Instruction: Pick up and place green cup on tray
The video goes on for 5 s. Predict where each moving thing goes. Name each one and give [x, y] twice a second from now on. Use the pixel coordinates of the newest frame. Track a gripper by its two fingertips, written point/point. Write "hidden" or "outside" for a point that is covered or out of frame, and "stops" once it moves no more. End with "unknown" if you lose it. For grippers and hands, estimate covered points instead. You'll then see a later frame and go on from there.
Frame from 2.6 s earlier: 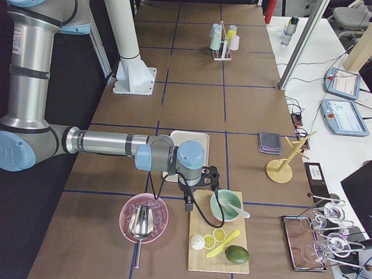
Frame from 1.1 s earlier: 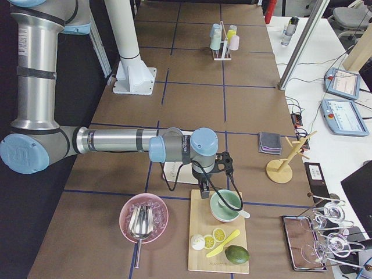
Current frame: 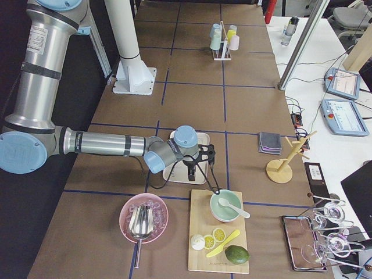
cream rectangular tray: [187, 156] [187, 156] [187, 156] [187, 156] [187, 156] [185, 156] [187, 149] [192, 139] [197, 128] [201, 107] [206, 87]
robot's right gripper: [194, 160]/[194, 177] [190, 168]/[189, 184] [186, 173]/[186, 187] [184, 177]/[184, 185] [183, 179]/[183, 186] [183, 181]/[183, 183] [185, 177]/[185, 178] [187, 164]/[187, 165] [195, 150]/[195, 151] [206, 122]/[206, 123] [207, 102]/[207, 102]

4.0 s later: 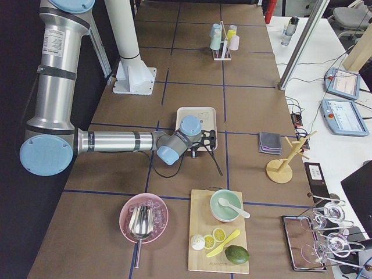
cream rectangular tray: [196, 128] [201, 108] [206, 88] [204, 82] [199, 83] stops
robot's right gripper: [195, 151]/[195, 151] [206, 123]/[206, 124] [208, 102]/[208, 103] [202, 97]/[202, 98] [199, 98]/[199, 98] [197, 99]/[197, 99] [197, 99]/[197, 100] [197, 100]/[197, 100] [197, 100]/[197, 101] [198, 97]/[197, 102] [204, 93]/[204, 105]

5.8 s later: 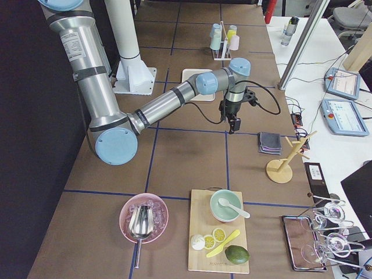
robot's left gripper: outside/[209, 1] outside/[211, 0] outside outside/[223, 2] [236, 7]/[227, 11] [236, 14]/[225, 19] [231, 19]/[219, 24] [226, 20]/[213, 24] [224, 23]/[212, 25] [222, 31]/[210, 30] [220, 35]/[209, 33]
robot's right gripper: [223, 119]/[231, 132] [209, 152]/[219, 168] [193, 171]/[200, 190] [193, 169]/[199, 189] [193, 169]/[199, 189] [193, 169]/[199, 189] [192, 170]/[199, 189] stops

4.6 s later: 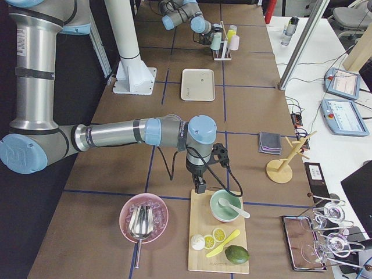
pale green cup: [216, 42] [216, 42] [216, 42] [216, 42] [216, 42] [216, 42] [216, 42] [216, 39] [217, 36] [218, 30] [219, 21]
robot's left gripper: [221, 32]/[210, 31] [220, 35]/[209, 34] [221, 39]/[209, 37] [222, 44]/[211, 42] [222, 45]/[211, 43] [221, 46]/[211, 44] [222, 46]/[212, 45] [222, 45]/[214, 44] [223, 42]/[215, 42] [224, 36]/[216, 36] [225, 28]/[217, 28]

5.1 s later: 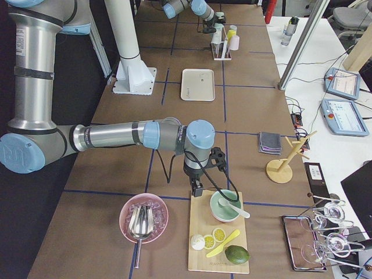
pale green cup: [220, 19] [218, 25] [217, 31] [217, 35] [215, 41] [213, 48] [210, 52] [206, 56] [206, 60] [207, 64] [209, 69]
robot's left gripper: [225, 25]/[217, 27] [224, 25]/[215, 28] [224, 31]/[215, 37] [223, 34]/[216, 40] [220, 41]/[214, 46] [219, 49]/[213, 52] [215, 52]/[208, 55] [211, 55]/[205, 58] [213, 58]/[208, 62] [215, 60]/[210, 65] [216, 66]/[211, 71]

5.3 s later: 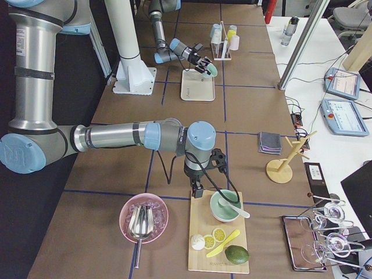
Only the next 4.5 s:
pale green cup: [210, 71] [209, 76] [209, 78] [209, 78] [208, 77] [206, 76] stops
robot's left gripper: [216, 70]/[212, 75] [216, 75]/[211, 80] [215, 78]/[210, 83] [216, 78]/[210, 84] [215, 74]/[207, 80] [213, 69]/[204, 75] [214, 64]/[205, 70] [222, 61]/[213, 67] [225, 56]/[216, 63] [227, 45]/[218, 52]

